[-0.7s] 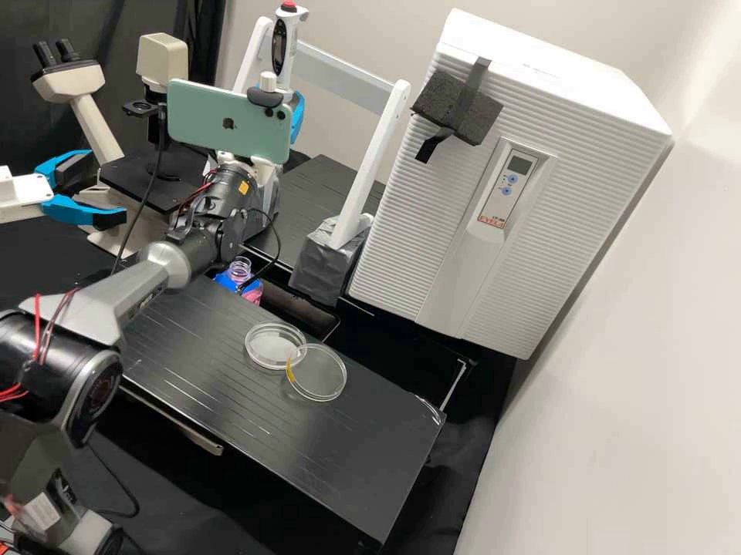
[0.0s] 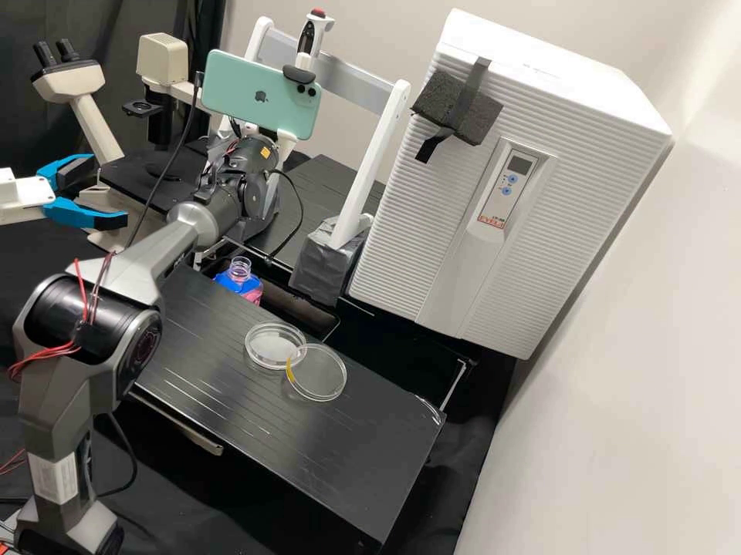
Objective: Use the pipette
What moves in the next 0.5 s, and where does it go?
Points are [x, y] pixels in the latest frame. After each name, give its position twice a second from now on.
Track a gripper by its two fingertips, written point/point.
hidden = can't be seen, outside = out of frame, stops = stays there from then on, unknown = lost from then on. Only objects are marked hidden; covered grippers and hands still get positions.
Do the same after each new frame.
robot's right gripper: [316, 97]/[288, 85] [316, 114]/[289, 102]

